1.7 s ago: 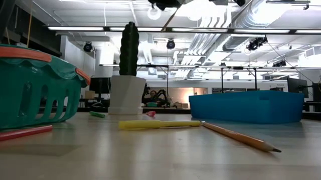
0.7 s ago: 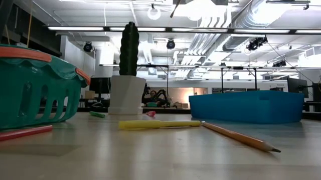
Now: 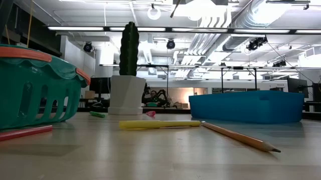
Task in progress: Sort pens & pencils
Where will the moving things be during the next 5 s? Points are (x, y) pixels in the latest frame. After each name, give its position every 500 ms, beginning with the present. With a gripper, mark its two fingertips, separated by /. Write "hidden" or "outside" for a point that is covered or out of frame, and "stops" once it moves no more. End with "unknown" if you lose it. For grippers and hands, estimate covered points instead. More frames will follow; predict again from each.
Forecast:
yellow wooden pencil: (179, 2) (180, 2) (180, 2) (180, 2) (181, 2) (181, 1) (181, 1) (186, 5) (199, 14) (211, 24) (227, 46)
robot's left gripper: outside outside outside outside outside outside outside outside outside outside (176, 0)/outside
robot's right gripper: outside outside outside outside outside outside outside outside outside (208, 8)/(208, 8) (221, 32)/(221, 32)

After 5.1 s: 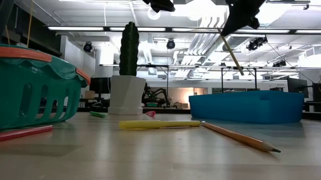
yellow wooden pencil: (231, 51) (246, 69) hidden hidden hidden hidden hidden hidden hidden hidden hidden
robot's left gripper: (175, 1)/outside (172, 2)/outside (169, 3)/outside outside outside outside outside outside outside outside outside
robot's right gripper: (223, 36)/(223, 36) (236, 53)/(236, 53) (237, 55)/(239, 56) (232, 49)/(234, 52) (222, 27)/(223, 31) (223, 10)/(224, 15) (219, 9)/(220, 14) (214, 13)/(215, 19) (226, 0)/(226, 7) outside outside

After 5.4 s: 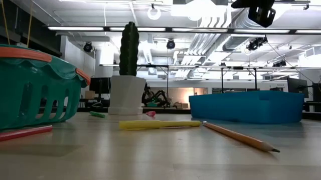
robot's right gripper: outside/(232, 6) outside/(238, 3) outside/(239, 4) outside/(237, 6) outside/(240, 4) stops

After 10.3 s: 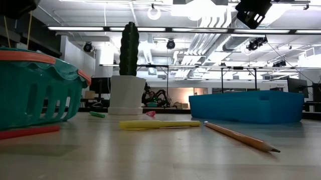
robot's right gripper: (240, 2)/(236, 9) (237, 5)/(234, 11) (237, 5)/(234, 11) (237, 6)/(233, 12) (237, 6)/(233, 12) (237, 6)/(233, 12) outside outside outside outside outside/(194, 2)

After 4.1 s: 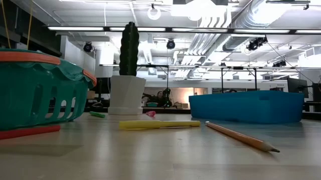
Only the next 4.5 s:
orange wooden pencil: (241, 138) (241, 138) (241, 138) (241, 138) (241, 138) (241, 138) (245, 138) (250, 138) (255, 139) (254, 139)
robot's right gripper: outside outside outside/(197, 4) (203, 26)/(209, 31) (203, 67)/(213, 70) (219, 91)/(230, 93) (215, 94)/(225, 95) (220, 128)/(231, 128) (218, 124)/(230, 124) (224, 110)/(235, 109)

